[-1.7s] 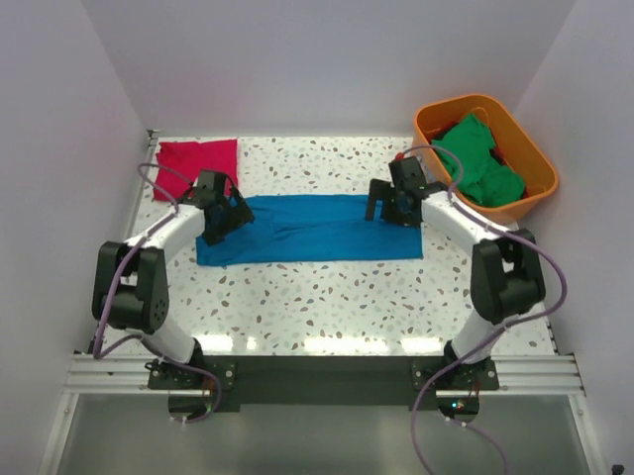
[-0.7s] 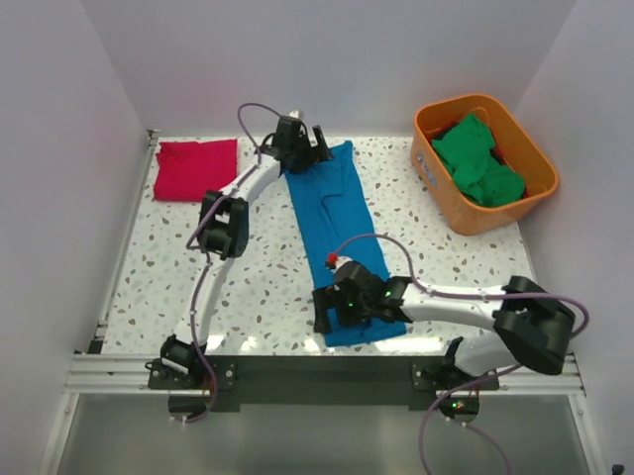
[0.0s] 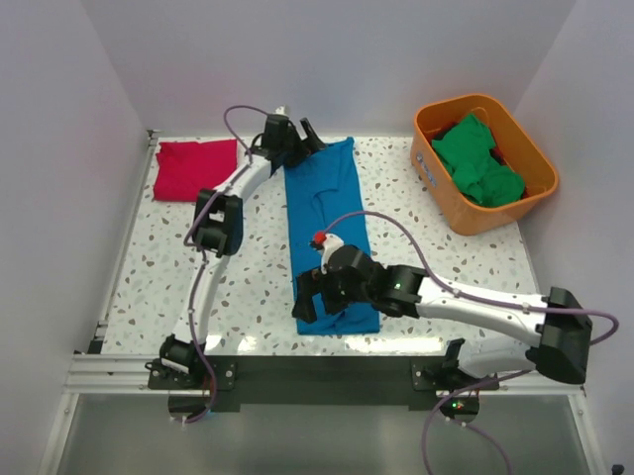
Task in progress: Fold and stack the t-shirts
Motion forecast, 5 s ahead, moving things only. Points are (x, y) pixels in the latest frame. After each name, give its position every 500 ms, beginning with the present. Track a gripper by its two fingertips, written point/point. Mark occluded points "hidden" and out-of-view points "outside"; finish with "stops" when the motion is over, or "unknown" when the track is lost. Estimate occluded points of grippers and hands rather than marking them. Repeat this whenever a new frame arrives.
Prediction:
blue t-shirt: (331, 237) (330, 237) (330, 237) (330, 237) (328, 230) (326, 216) (326, 208) (325, 202) (325, 202) (325, 202) (328, 219)
robot's left gripper: (305, 157)/(326, 146) (300, 182)/(329, 181) (279, 323)/(309, 323) (298, 330)/(304, 329) (301, 324)/(301, 324) (301, 266)/(301, 266) (299, 221)/(299, 221) (285, 218)/(300, 214) (270, 242)/(300, 235) (288, 259)/(301, 256) (299, 271)/(299, 271)
robot's right gripper: (293, 313)/(321, 299) (363, 296)/(396, 297) (365, 321)/(397, 321) (365, 326)/(388, 327) (372, 320)/(372, 320) (357, 255)/(357, 255) (350, 206)/(351, 206) (346, 199)/(353, 200) (347, 223)/(376, 229) (355, 248)/(373, 252) (367, 257)/(368, 257)

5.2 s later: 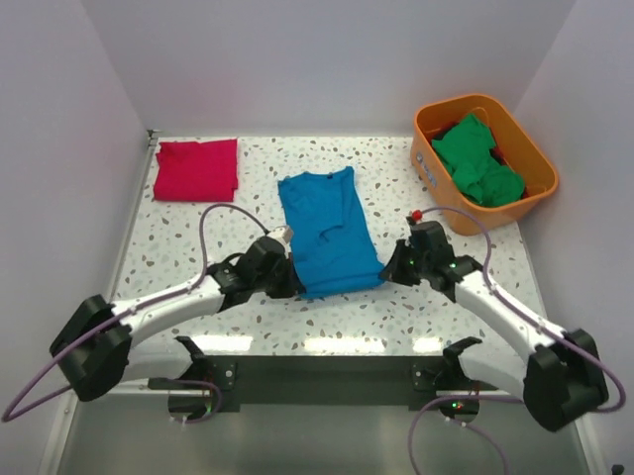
blue t-shirt: (330, 234) (334, 230) (334, 220) (331, 216) (332, 215) (333, 216) (333, 217) (333, 215) (311, 200) (258, 174) (220, 167)
robot's left gripper: (304, 289)/(304, 289) (307, 255)/(307, 255) (295, 211)/(295, 211) (277, 202)/(303, 192) (276, 230)/(302, 220) (277, 235)/(303, 225) (280, 229)/(304, 220) (293, 220)/(302, 218) (283, 200)/(283, 200) (235, 147)/(235, 147) (189, 140)/(189, 140)
robot's right gripper: (381, 276)/(381, 276) (380, 240)/(380, 240) (366, 188)/(366, 188) (343, 172)/(367, 181) (350, 191)/(377, 196) (307, 195)/(328, 199) (298, 177)/(318, 183) (348, 171)/(376, 173) (388, 232)/(421, 237) (392, 235)/(426, 239) (392, 237)/(425, 241)

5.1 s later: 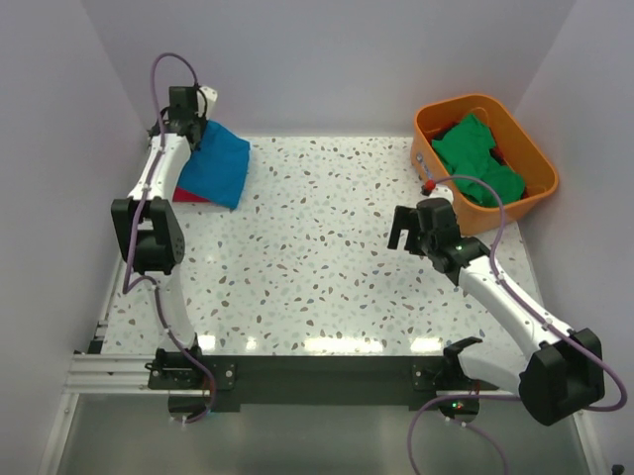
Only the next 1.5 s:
blue t-shirt: (212, 165) (206, 172) (200, 172) (195, 169)
robot's left gripper: (185, 140)/(185, 140) (157, 145)/(180, 150) (143, 142)/(176, 131) (248, 240)/(281, 237)

